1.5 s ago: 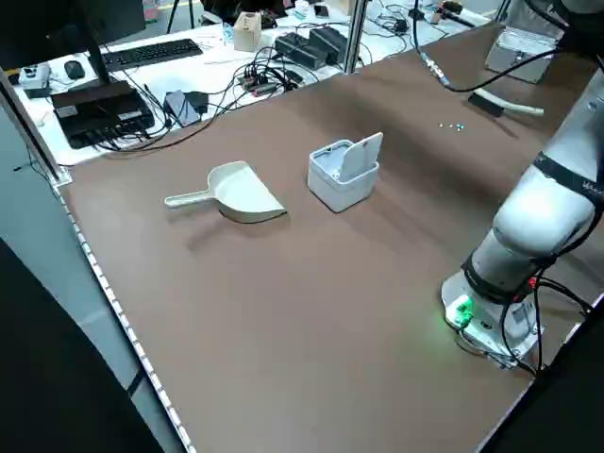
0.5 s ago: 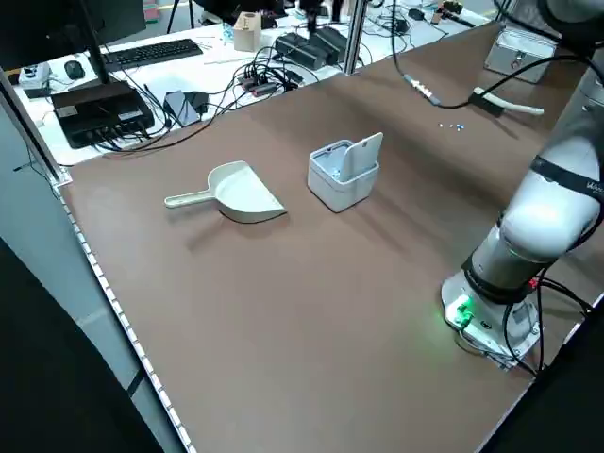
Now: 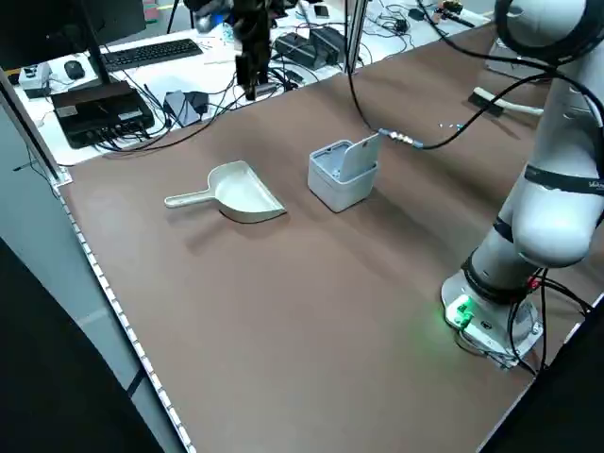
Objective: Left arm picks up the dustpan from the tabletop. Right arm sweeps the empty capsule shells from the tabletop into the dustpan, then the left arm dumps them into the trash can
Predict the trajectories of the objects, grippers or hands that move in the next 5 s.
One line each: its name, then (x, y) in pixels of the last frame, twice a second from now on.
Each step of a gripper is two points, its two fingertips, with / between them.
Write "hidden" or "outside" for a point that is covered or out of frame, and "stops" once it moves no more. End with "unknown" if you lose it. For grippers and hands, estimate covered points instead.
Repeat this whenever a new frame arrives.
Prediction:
pale green dustpan: (236, 193) (236, 193) (236, 193) (236, 193) (236, 193) (236, 194) (237, 197) (243, 170) (251, 133) (272, 106) (317, 98)
left gripper: (250, 99)/(263, 83) (235, 134)/(245, 120) (219, 169)/(226, 157) (205, 200)/(209, 188) (195, 213)/(200, 199) (191, 213)/(195, 201) (188, 210)/(192, 200) (193, 180)/(196, 170) (199, 140)/(202, 130) (221, 110)/(224, 100) (272, 101)/(276, 91)

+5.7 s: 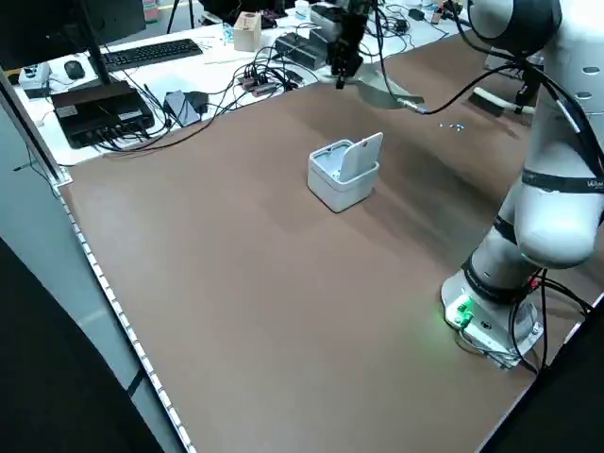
pale green dustpan: (377, 87) (398, 103) (410, 117) (421, 130) (428, 137) stops
hand brush with black bristles: (501, 104) (500, 104) (498, 100) (495, 95) (488, 100) (479, 110) (470, 118) (463, 125) (459, 131) (460, 137) (457, 130)
left gripper: (340, 88)/(344, 78) (365, 99)/(370, 92) (379, 113)/(384, 106) (392, 127)/(398, 120) (399, 134)/(405, 127) stops
right gripper: (518, 113)/(522, 107) (518, 113)/(522, 107) (515, 109)/(519, 102) (511, 104)/(516, 98) (504, 109)/(509, 102) (494, 120)/(498, 113) (482, 129)/(486, 122) (474, 137)/(479, 130) (472, 144)/(477, 137) (473, 152)/(477, 145) (469, 144)/(474, 137)

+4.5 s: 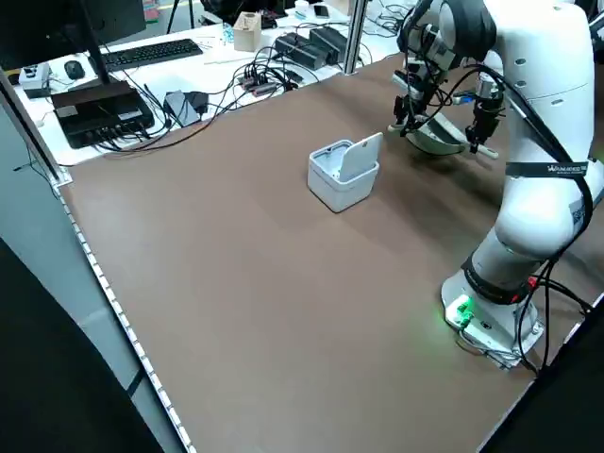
pale green dustpan: (431, 136) (426, 134) (421, 133) (418, 127) (414, 109) (405, 86) (396, 63) (381, 55) (362, 63) (344, 74) (328, 85)
hand brush with black bristles: (460, 138) (456, 129) (453, 120) (452, 103) (455, 77) hidden hidden hidden hidden hidden hidden
left gripper: (402, 136)/(408, 129) (398, 135)/(403, 128) (394, 134)/(399, 127) (390, 130)/(396, 123) (386, 117)/(392, 110) (376, 100)/(380, 93) (365, 83)/(369, 75) (348, 78)/(352, 70) (324, 86)/(327, 77) (302, 94)/(305, 85) (283, 102)/(286, 92)
right gripper: (473, 153)/(478, 145) (469, 143)/(474, 136) (465, 134)/(470, 127) (464, 114)/(469, 108) (467, 85)/(472, 78) outside outside outside outside outside outside

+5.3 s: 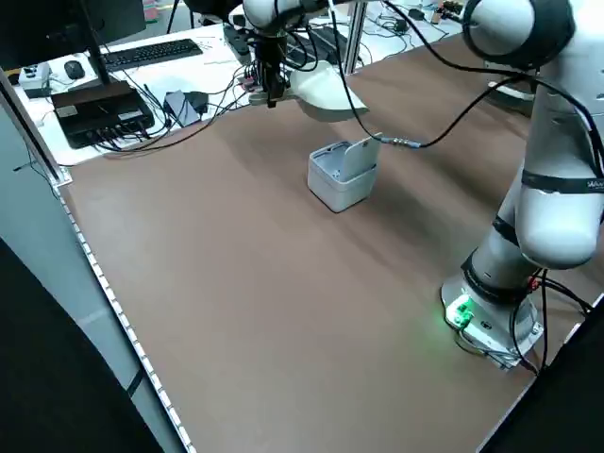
pale green dustpan: (318, 93) (312, 97) (307, 101) (305, 105) (312, 103) (321, 102) (327, 101) (328, 99) (329, 98) (313, 95) (290, 94)
left gripper: (271, 107)/(274, 97) (265, 106)/(268, 96) (259, 105)/(262, 94) (255, 96)/(257, 86) (269, 82)/(273, 73) (284, 69)/(291, 59) (295, 59)/(304, 49) (295, 59)/(304, 50) (295, 60)/(304, 51) (275, 63)/(283, 53) (245, 72)/(250, 63)

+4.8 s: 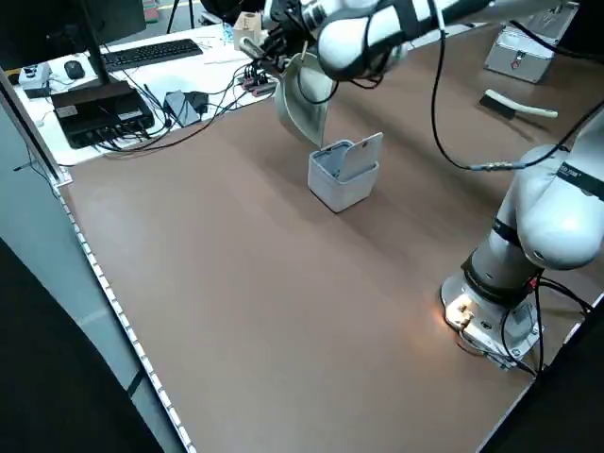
pale green dustpan: (297, 93) (280, 96) (263, 117) (248, 138) (249, 158) (249, 178) (248, 192) (245, 196) (242, 201) stops
left gripper: (255, 65)/(261, 56) (229, 83)/(234, 73) (212, 115)/(215, 105) (196, 147)/(198, 136) (196, 169)/(198, 159) (196, 191)/(198, 181) (195, 207)/(197, 197) (192, 213)/(194, 202) (190, 218)/(192, 208) (183, 212)/(188, 199) (205, 173)/(211, 160)

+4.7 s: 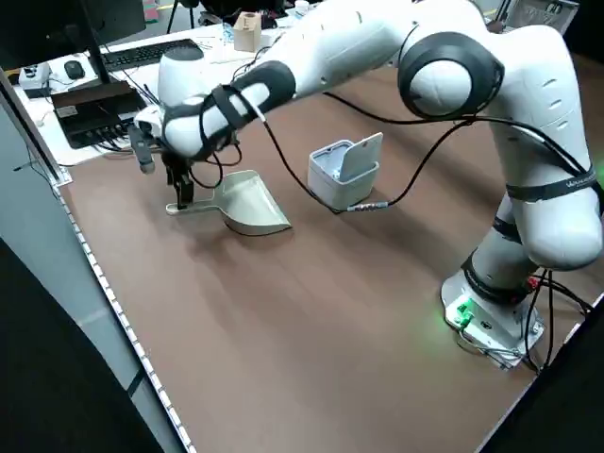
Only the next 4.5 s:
left gripper: (181, 210)/(187, 196) (216, 155)/(223, 143) (251, 101)/(259, 89) (285, 50)/(295, 38) (305, 33)/(327, 24) outside outside outside outside outside

